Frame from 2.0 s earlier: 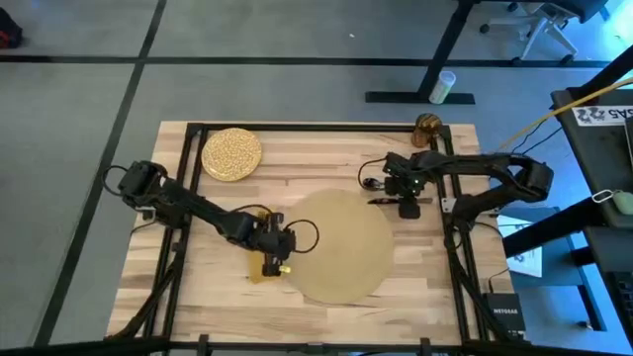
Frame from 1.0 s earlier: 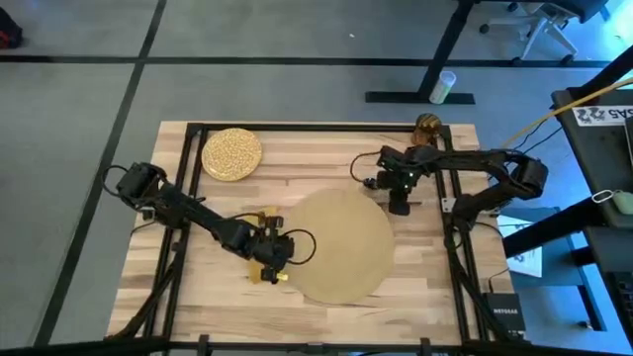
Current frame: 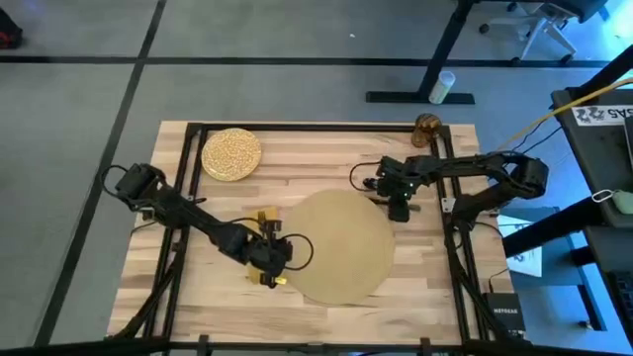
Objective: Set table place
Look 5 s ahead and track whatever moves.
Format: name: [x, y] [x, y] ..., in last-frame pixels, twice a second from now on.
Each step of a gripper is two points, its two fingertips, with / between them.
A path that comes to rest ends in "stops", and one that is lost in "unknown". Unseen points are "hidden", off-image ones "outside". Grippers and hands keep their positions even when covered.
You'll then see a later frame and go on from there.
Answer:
table knife: [390, 203] [387, 195] [389, 191] [390, 192] [387, 190] [384, 185] [384, 183] [384, 182] [382, 181] [379, 182] [377, 183]
metal spoon: [392, 185] [391, 182] [391, 181] [391, 180] [391, 178] [398, 167] stops
left gripper: [262, 250]/[267, 250] [261, 250]/[268, 250] [260, 250]/[271, 250] [259, 248]/[274, 248] [259, 246]/[274, 246] [265, 241]/[280, 242] [271, 232]/[285, 234] [277, 223]/[290, 226] stops
right gripper: [394, 200]/[392, 206] [390, 192]/[389, 198] [390, 188]/[390, 194] [391, 189]/[391, 195] [387, 187]/[386, 193] [387, 182]/[382, 186] stops

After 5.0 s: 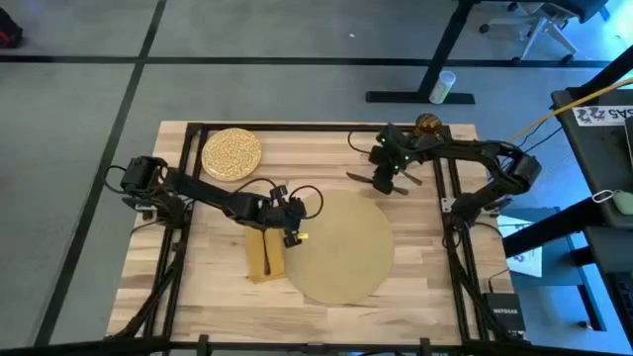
table knife: [377, 183] [378, 183] [375, 184] [365, 190] [357, 196] [357, 188] [356, 182] stops
left gripper: [280, 220]/[293, 222] [285, 213]/[298, 215] [289, 207]/[301, 209] [288, 205]/[300, 207] [285, 209]/[297, 211] [287, 207]/[298, 209] [291, 195]/[302, 194] [297, 184]/[306, 181] [312, 178]/[317, 175] stops
right gripper: [386, 183]/[384, 188] [391, 184]/[389, 189] [391, 185]/[389, 191] [384, 191]/[382, 197] [377, 199]/[375, 205] [376, 187]/[375, 193] [374, 177]/[375, 183] [370, 177]/[371, 183] [359, 179]/[360, 185] stops

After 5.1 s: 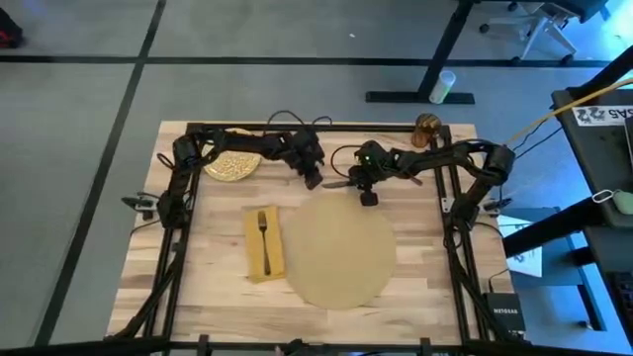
left gripper: [315, 181]/[321, 177] [319, 183]/[324, 181] [326, 191]/[332, 183] [330, 192]/[336, 185] [326, 197]/[335, 190] [321, 203]/[331, 200] [318, 208]/[328, 207] [318, 210]/[327, 209] [318, 212]/[327, 211] [318, 216]/[327, 215] [318, 221]/[326, 220]

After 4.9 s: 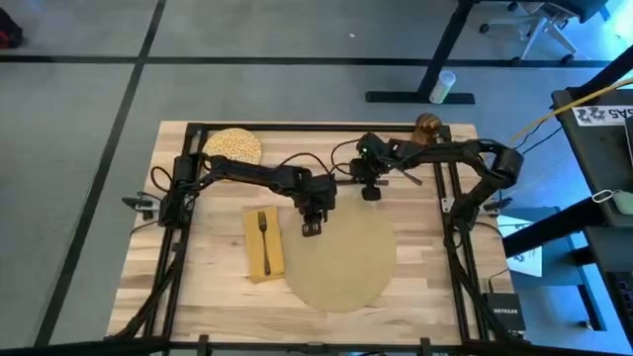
table knife: [356, 182] [356, 182] [354, 183] [356, 183] [360, 184] [363, 185] [364, 185] [362, 185] [360, 187] [361, 201] [361, 216]
left gripper: [318, 221]/[326, 220] [318, 222]/[326, 221] [316, 222]/[325, 221] [316, 224]/[325, 223] [316, 226]/[325, 226] [315, 226]/[324, 226] [315, 226]/[324, 226] [315, 226]/[324, 226] [316, 221]/[325, 221] [320, 212]/[328, 211] [324, 208]/[332, 206]
right gripper: [355, 176]/[356, 185] [357, 177]/[358, 186] [352, 178]/[353, 186] [356, 178]/[357, 186] [374, 182]/[375, 188] [385, 184]/[385, 190] [387, 185]/[387, 191] [386, 186]/[385, 191] [385, 188]/[384, 194] [390, 205]/[389, 210] [391, 226]/[389, 231]

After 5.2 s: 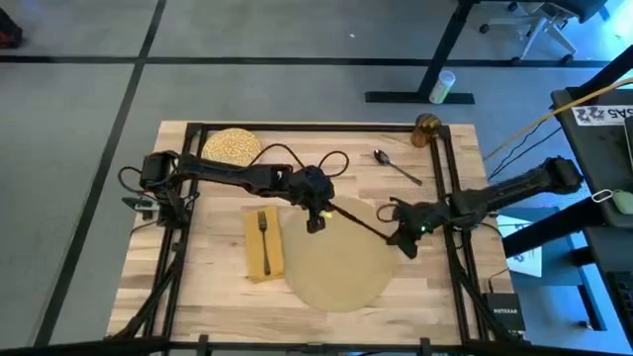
table knife: [359, 222] [370, 224] [353, 233] [353, 236] [352, 241] stops
left gripper: [325, 210]/[333, 208] [332, 213]/[340, 211] [334, 220]/[342, 218] [335, 233]/[343, 231] [332, 246]/[340, 245] [329, 258]/[336, 257] [323, 267]/[330, 266] [308, 261]/[315, 261] [299, 254]/[306, 254] [291, 248]/[298, 248] [289, 246]/[296, 246]
right gripper: [389, 238]/[386, 243] [388, 253]/[384, 257] [366, 265]/[361, 269] [363, 268]/[358, 271] [363, 270]/[358, 275] [364, 269]/[359, 274] [363, 264]/[357, 270] [355, 244]/[347, 250] [352, 235]/[344, 240] stops

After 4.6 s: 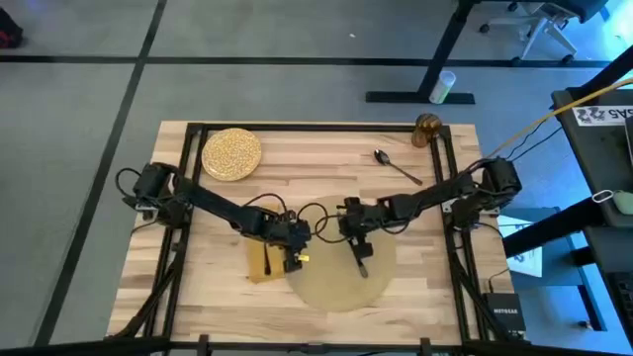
right gripper: [352, 232]/[345, 235] [353, 233]/[347, 235] [354, 233]/[348, 235] [359, 232]/[353, 233] [362, 235]/[356, 236] [363, 238]/[357, 239] [365, 238]/[357, 239] [376, 223]/[365, 224] [395, 190]/[384, 188] [404, 172]/[395, 176] [404, 166]/[396, 175]

